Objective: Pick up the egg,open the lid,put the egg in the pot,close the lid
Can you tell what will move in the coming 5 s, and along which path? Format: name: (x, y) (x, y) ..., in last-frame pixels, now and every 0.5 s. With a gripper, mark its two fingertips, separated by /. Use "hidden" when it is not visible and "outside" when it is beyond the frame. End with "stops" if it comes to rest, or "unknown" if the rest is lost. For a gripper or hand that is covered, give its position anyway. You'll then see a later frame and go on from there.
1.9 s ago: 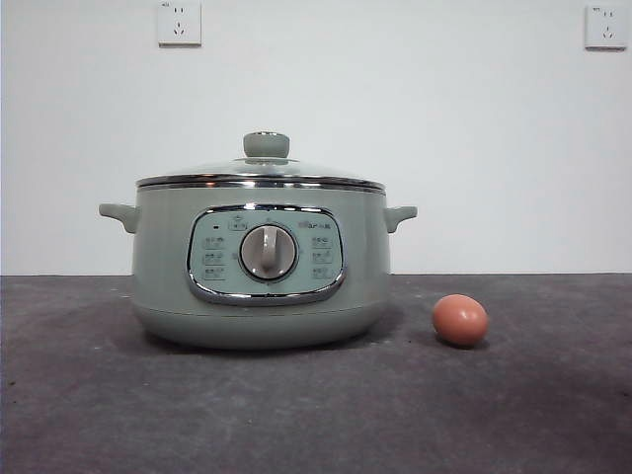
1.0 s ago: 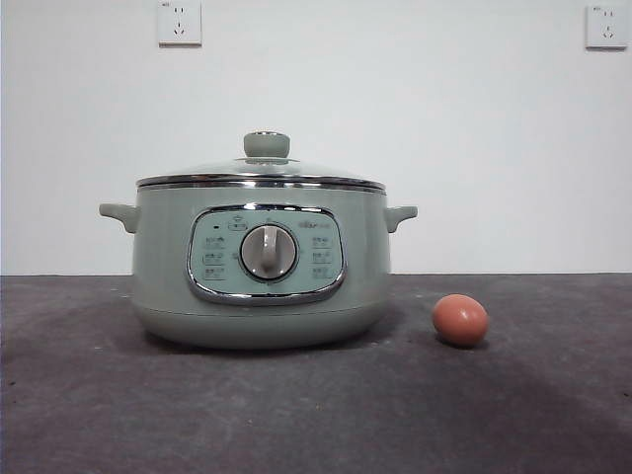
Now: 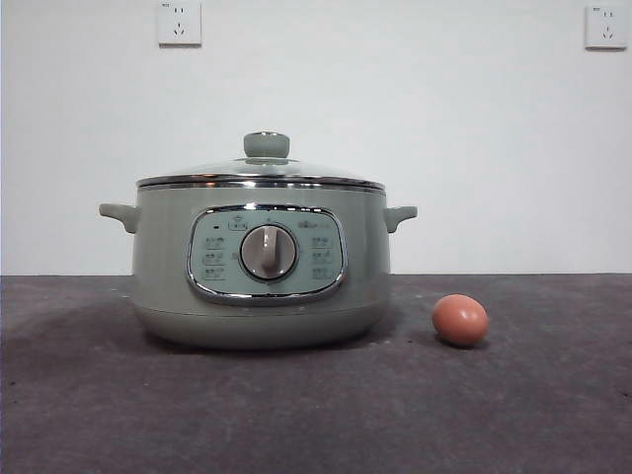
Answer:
glass pot lid with green knob: (262, 167) (262, 167) (262, 167) (262, 167) (262, 167) (262, 167) (262, 167) (262, 167) (262, 165) (263, 132) hidden
left gripper: outside outside outside (180, 26)/(225, 0) (229, 130)/(284, 108) (244, 156)/(291, 143) (246, 157)/(292, 147) (252, 155)/(291, 148) (253, 154)/(290, 146) (251, 110)/(291, 102) outside

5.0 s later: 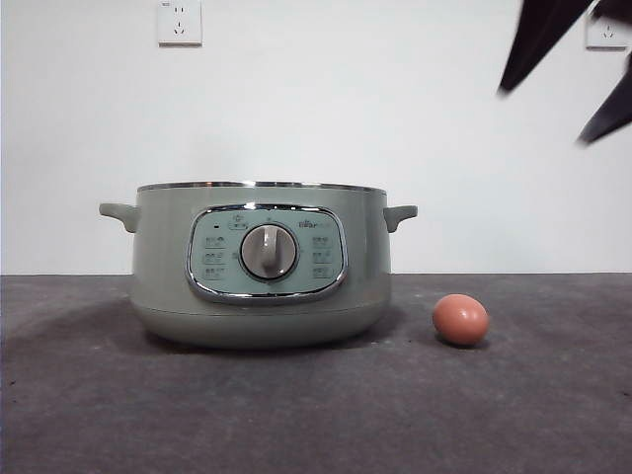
brown egg: (460, 320) (460, 320) (462, 321) (466, 260) (412, 133) (275, 141) hidden hidden hidden hidden hidden
glass pot lid with green knob: hidden hidden hidden hidden hidden hidden hidden hidden hidden (210, 67) (255, 101)
left gripper: outside outside outside outside outside outside outside outside outside (205, 36)/(243, 22) (248, 73)/(287, 66)
right gripper: (502, 93)/(580, 142) (429, 286)/(507, 296) (436, 309)/(496, 311) (443, 261)/(492, 260) (390, 130)/(437, 136) (256, 149)/(295, 159) (254, 241)/(296, 246) (257, 133)/(315, 147) (259, 78)/(325, 97) outside outside

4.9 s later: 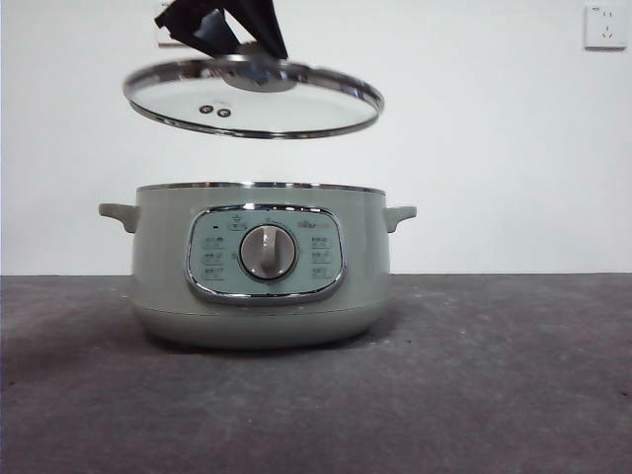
glass pot lid with green knob: (254, 94) (266, 153) (268, 160) (265, 164) (258, 166) stops
left gripper: (247, 64)/(285, 58) (258, 132)/(297, 125) (259, 144)/(299, 137) (255, 150)/(294, 142) (249, 155)/(288, 148) (247, 156)/(286, 149) (233, 162)/(279, 154) (224, 139)/(273, 125) outside outside outside

